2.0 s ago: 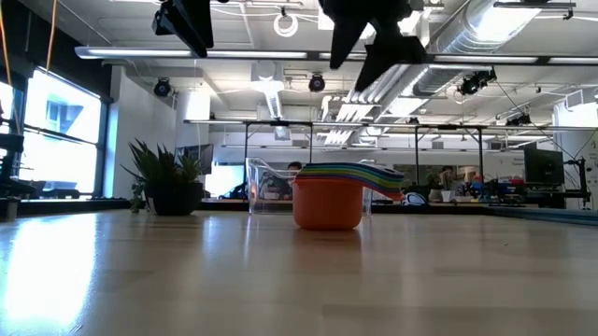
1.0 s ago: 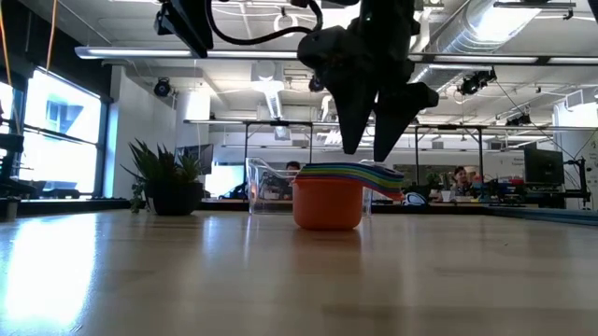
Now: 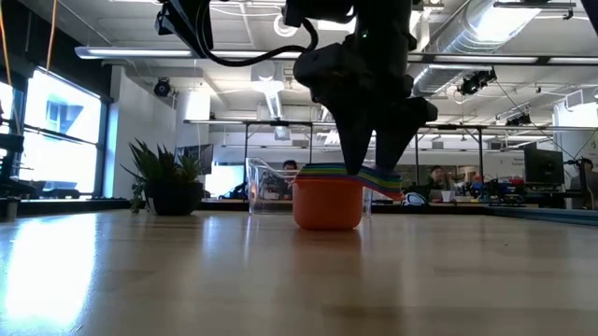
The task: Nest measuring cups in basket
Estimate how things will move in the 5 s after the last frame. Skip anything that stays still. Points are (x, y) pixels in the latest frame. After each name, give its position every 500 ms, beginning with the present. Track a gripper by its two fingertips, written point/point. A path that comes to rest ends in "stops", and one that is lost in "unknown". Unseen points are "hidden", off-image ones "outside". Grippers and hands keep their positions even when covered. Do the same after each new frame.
stack of colorful measuring cups: (337, 193) (335, 194) (333, 194) (332, 194) (330, 194) (329, 194) (324, 191) (317, 187) (309, 182) (307, 143) (310, 120)
robot's left gripper: (206, 58)/(210, 51) (206, 58)/(210, 51) (206, 58)/(210, 51) (206, 58)/(210, 51) (206, 58)/(210, 51) (206, 58)/(210, 51) (206, 58)/(209, 51) (205, 63)/(206, 58) (200, 73)/(200, 69) (200, 80)/(201, 77) (207, 82)/(211, 80)
robot's right gripper: (355, 175)/(382, 180) (352, 185)/(379, 188) (352, 185)/(379, 188) (349, 186)/(377, 189) (352, 201)/(378, 202) (358, 201)/(373, 202) (360, 201)/(374, 201) (359, 201)/(372, 201) (335, 190)/(350, 192) (323, 147)/(335, 152) (327, 128)/(335, 132)

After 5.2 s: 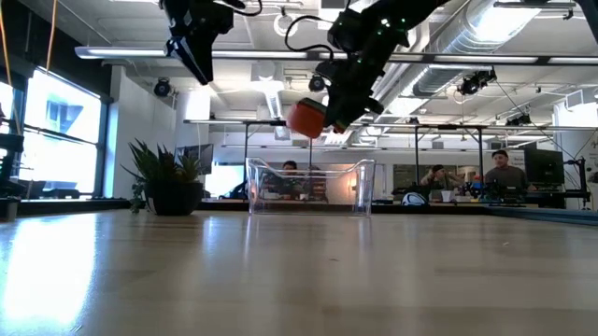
stack of colorful measuring cups: (312, 118) (307, 105) (304, 138) (304, 176) (306, 189) (307, 191) stops
robot's left gripper: (206, 84)/(210, 81) (203, 87)/(208, 85) (202, 88)/(207, 86) (202, 88)/(207, 86) (202, 88)/(207, 86) (202, 88)/(207, 86) (202, 88)/(207, 86) (203, 88)/(208, 85) (209, 82)/(214, 78) (194, 53)/(196, 44) (175, 55)/(174, 44)
robot's right gripper: (325, 127)/(332, 131) (319, 114)/(325, 117) (326, 148)/(331, 150) (326, 183)/(330, 184) (329, 191)/(333, 191) (329, 191)/(335, 192) (329, 191)/(334, 192) (328, 171)/(334, 173) (323, 127)/(330, 133) (292, 53)/(298, 65) outside

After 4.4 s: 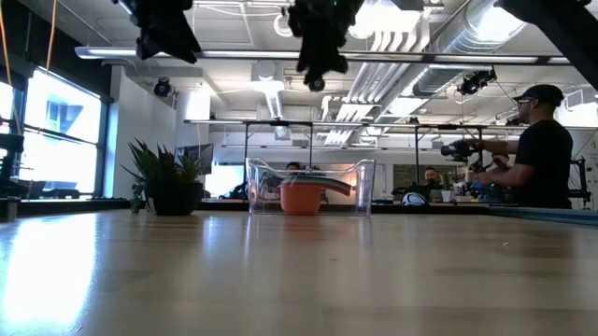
robot's left gripper: (198, 63)/(201, 54) (179, 48)/(178, 37) (167, 76)/(165, 65) (165, 95)/(163, 85) stops
robot's right gripper: (301, 75)/(308, 86) outside/(285, 10) outside outside outside (485, 19)/(473, 42) (475, 69)/(465, 90) (466, 84)/(457, 103) stops

